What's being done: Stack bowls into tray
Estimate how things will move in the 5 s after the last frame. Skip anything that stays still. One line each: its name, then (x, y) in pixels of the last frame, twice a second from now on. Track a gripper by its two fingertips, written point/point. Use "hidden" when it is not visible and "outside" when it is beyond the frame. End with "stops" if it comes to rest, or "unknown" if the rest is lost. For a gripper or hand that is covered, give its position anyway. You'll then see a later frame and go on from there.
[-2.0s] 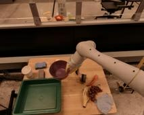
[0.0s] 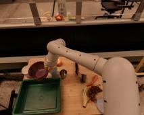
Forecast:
purple bowl: (38, 70) (34, 69) (33, 72) (29, 79) (26, 86) (26, 91) (28, 92) (29, 92) (31, 93) stops
robot's right gripper: (47, 70)/(46, 70) (43, 68)/(42, 69) (42, 71)/(41, 71) (38, 77)/(37, 77) (35, 84)/(34, 84) (36, 89)/(35, 89) (41, 89)/(33, 91) (46, 88)/(29, 91) (46, 88)/(29, 91) (46, 87)/(29, 90) (47, 86)/(29, 88)

